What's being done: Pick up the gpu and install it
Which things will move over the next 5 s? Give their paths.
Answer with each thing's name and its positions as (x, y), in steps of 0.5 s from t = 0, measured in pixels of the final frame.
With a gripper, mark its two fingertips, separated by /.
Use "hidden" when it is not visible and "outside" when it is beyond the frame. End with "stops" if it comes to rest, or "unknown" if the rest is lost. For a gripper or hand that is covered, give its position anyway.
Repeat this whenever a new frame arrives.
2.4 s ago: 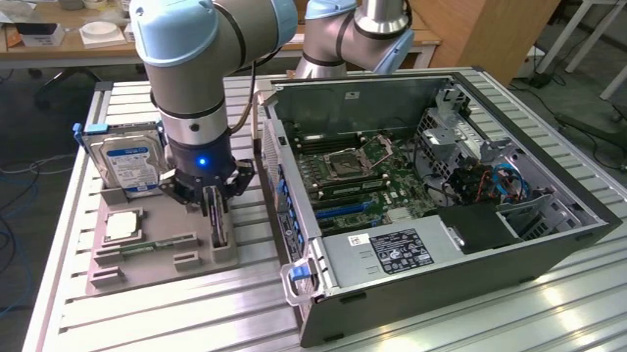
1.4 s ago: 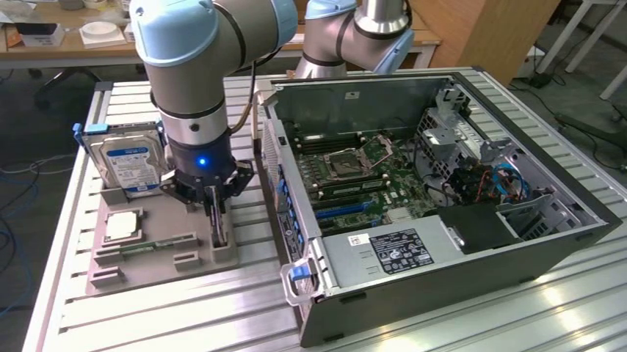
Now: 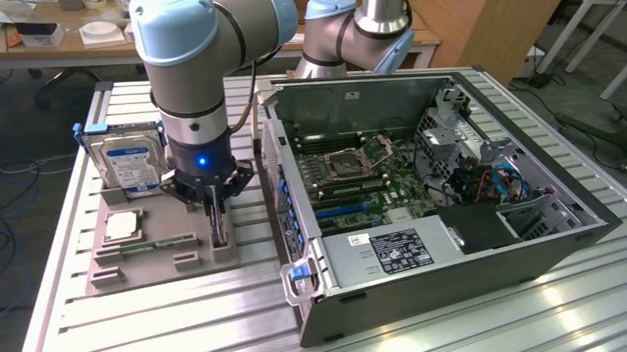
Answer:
graphics card: (217, 214) (215, 210) (214, 205) (213, 199) (212, 196) (211, 191) (209, 185) (208, 177) (206, 166) (204, 156) (202, 145)
gripper: (222, 209)/(211, 211) (221, 205)/(210, 207) (220, 200)/(209, 202) (219, 195)/(208, 197) (219, 192)/(207, 193) (218, 187)/(206, 189) (217, 182)/(205, 184) (216, 174)/(203, 176) (214, 167)/(202, 168) (213, 157)/(200, 159) (211, 147)/(197, 149)

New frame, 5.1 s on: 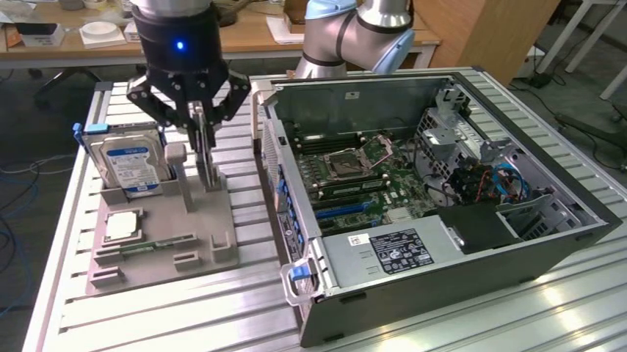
graphics card: (202, 143) (200, 132) (198, 121) (196, 111) (195, 107) (197, 108) (204, 108) (222, 106) (242, 104) (262, 103) (279, 103)
gripper: (211, 145)/(197, 146) (209, 132)/(194, 133) (206, 118)/(191, 120) (205, 110)/(190, 111) (205, 110)/(190, 111) (206, 113)/(191, 114) (213, 112)/(198, 113) (230, 110)/(215, 112) (248, 109)/(233, 110) (266, 108)/(252, 109) (283, 107)/(269, 109)

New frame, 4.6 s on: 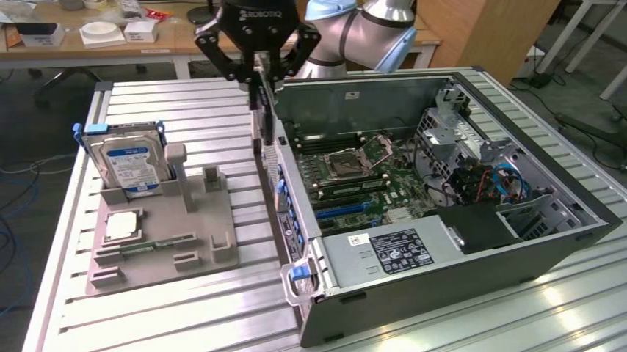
graphics card: (265, 103) (283, 103) (300, 103) (317, 103) (332, 103) (345, 104) (356, 103) (366, 103) (376, 102) (385, 101) (394, 100)
gripper: (269, 108)/(255, 109) (287, 107)/(273, 108) (303, 107)/(290, 108) (317, 106)/(305, 107) (330, 106)/(318, 107) (341, 105)/(329, 106) (352, 105)/(340, 106) (362, 104)/(350, 105) (371, 104)/(360, 105) (378, 104)/(367, 105) (383, 104)/(372, 104)

